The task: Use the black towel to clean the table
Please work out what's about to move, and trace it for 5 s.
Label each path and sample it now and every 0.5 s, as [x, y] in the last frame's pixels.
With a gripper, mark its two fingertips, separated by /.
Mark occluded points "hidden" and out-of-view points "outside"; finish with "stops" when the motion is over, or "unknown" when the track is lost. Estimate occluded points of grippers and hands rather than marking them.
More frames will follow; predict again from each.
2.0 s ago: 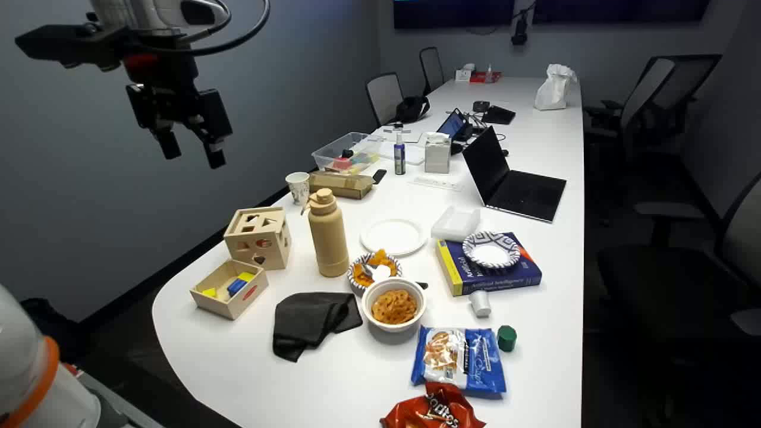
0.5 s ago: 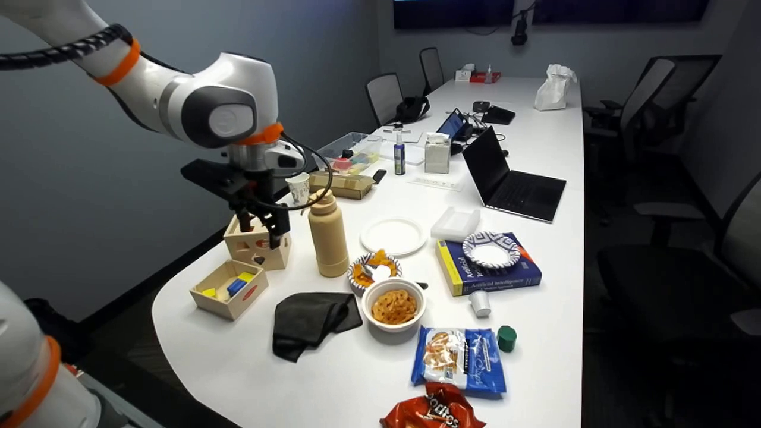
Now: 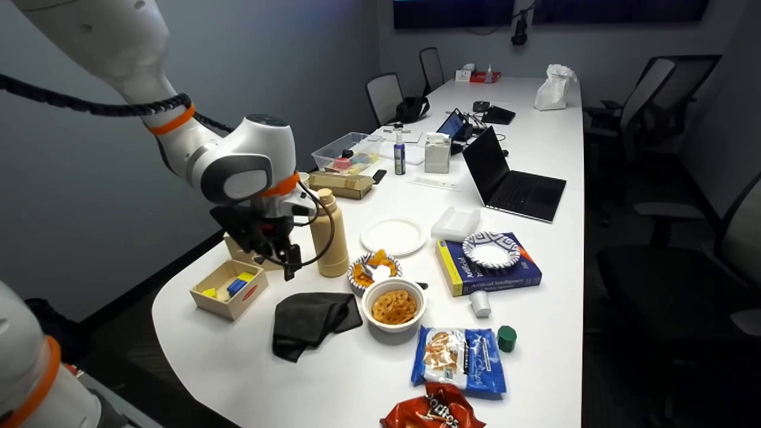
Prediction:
black towel: [312, 321] [311, 321] [311, 322] [310, 323] [302, 328] [294, 334] [289, 338] [308, 332] [284, 331] [286, 335] [301, 339]
gripper: [289, 277]/[269, 257] [309, 301]/[293, 278] [316, 315]/[304, 291] [316, 323]/[311, 311] [304, 303]/[303, 302] [287, 308]/[286, 307] [291, 331]/[291, 330] [328, 318]/[327, 317] [297, 300]/[296, 298] [258, 330]/[258, 329] [276, 356]/[277, 354]

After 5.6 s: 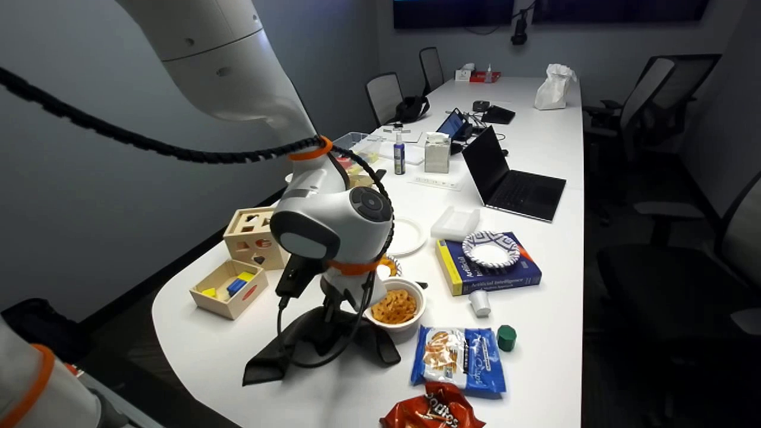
black towel: [319, 344] [302, 361] [285, 379] [315, 391] [340, 396] [327, 366] [297, 357] [276, 341] [254, 351] [259, 379] [289, 396]
blue snack bag: [459, 359] [459, 359] [459, 359] [464, 358] [466, 356] [451, 347] stops
red Doritos bag: [433, 415] [433, 415] [433, 415] [449, 417] [463, 420] stops
gripper: [326, 316]/[326, 315] [285, 322]/[286, 320] [283, 361]/[284, 359] [341, 392]/[342, 390] [368, 368]/[369, 367] [342, 333]/[342, 331] [305, 326]/[306, 325] [285, 310]/[284, 308] [251, 321]/[251, 320] [260, 361]/[261, 360] [322, 384]/[322, 382]

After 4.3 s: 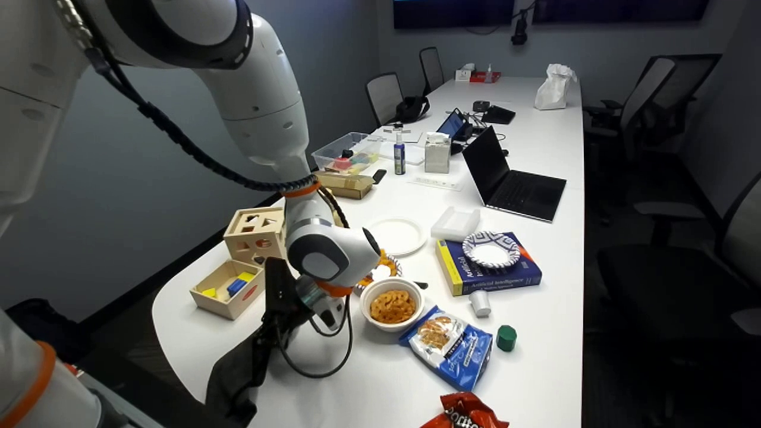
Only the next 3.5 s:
black towel: [249, 370] [279, 396] [303, 385] [286, 355] [260, 352] [268, 375] [314, 380] [350, 388]
gripper: [252, 346]/[252, 344] [301, 385]/[302, 383] [338, 358]/[338, 357] [312, 318]/[311, 316] [283, 319]/[283, 317] [288, 346]/[288, 345] [323, 354]/[324, 352] [360, 353]/[361, 351]

